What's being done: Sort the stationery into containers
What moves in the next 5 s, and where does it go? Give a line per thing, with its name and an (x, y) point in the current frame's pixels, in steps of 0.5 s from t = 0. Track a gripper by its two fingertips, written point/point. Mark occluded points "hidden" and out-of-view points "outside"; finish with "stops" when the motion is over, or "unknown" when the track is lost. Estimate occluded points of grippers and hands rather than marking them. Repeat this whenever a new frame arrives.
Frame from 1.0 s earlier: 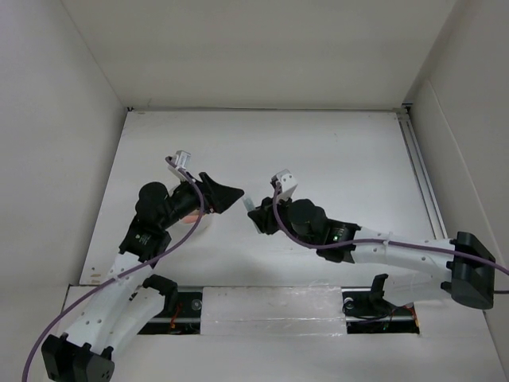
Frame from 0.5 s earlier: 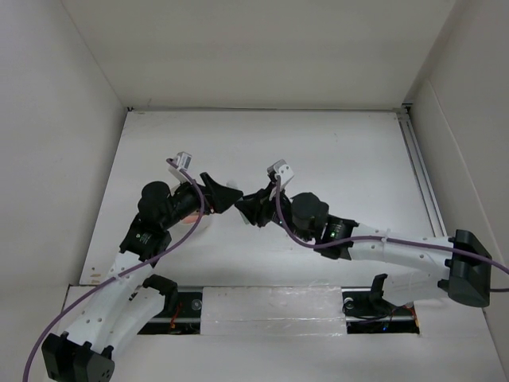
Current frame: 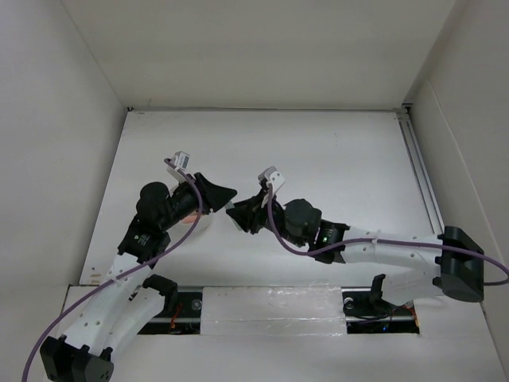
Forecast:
green highlighter: (233, 212) (224, 201) (195, 193) (184, 196) (187, 195) (191, 192) (190, 180) (177, 191) (187, 198) (195, 203) (194, 202)
robot's left gripper: (229, 189)/(234, 190) (226, 184)/(228, 184) (181, 170)/(183, 169) (168, 181)/(170, 179) (173, 177)/(176, 176) (178, 177)/(181, 176) (179, 145)/(182, 144) (176, 166)/(180, 166) (201, 177)/(204, 178) (199, 178)/(202, 179) (197, 178)/(200, 179)
robot's right gripper: (226, 209)/(231, 205) (217, 215)/(237, 198) (243, 212)/(267, 198) (254, 222)/(276, 206) (255, 224)/(277, 208) (255, 225)/(276, 209) (255, 228)/(276, 211) (257, 228)/(278, 210) (261, 230)/(280, 212) (266, 231)/(284, 211) (268, 233)/(285, 213)

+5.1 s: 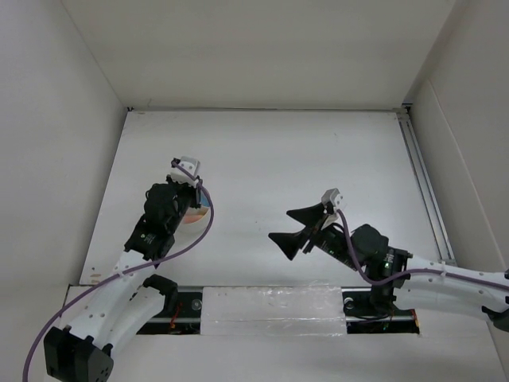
green highlighter: (193, 201) (193, 203) (195, 207) (193, 209) (192, 212) (187, 216) (184, 218) stops
robot's left gripper: (197, 178)/(200, 179) (198, 180)/(200, 181) (202, 185)/(204, 186) (200, 186)/(203, 187) (199, 188)/(202, 189) (194, 187)/(206, 190) (173, 178)/(205, 185) (134, 189)/(165, 179) (110, 209)/(138, 197) (110, 209)/(138, 197) (92, 232)/(106, 206)
robot's right gripper: (269, 233)/(286, 212) (271, 235)/(287, 213) (273, 236)/(289, 214) (273, 238)/(289, 215) (273, 238)/(288, 216) (273, 239)/(288, 216) (270, 240)/(286, 217) (289, 209)/(313, 194) (342, 203)/(368, 198) (370, 205)/(396, 202) (372, 205)/(398, 203)

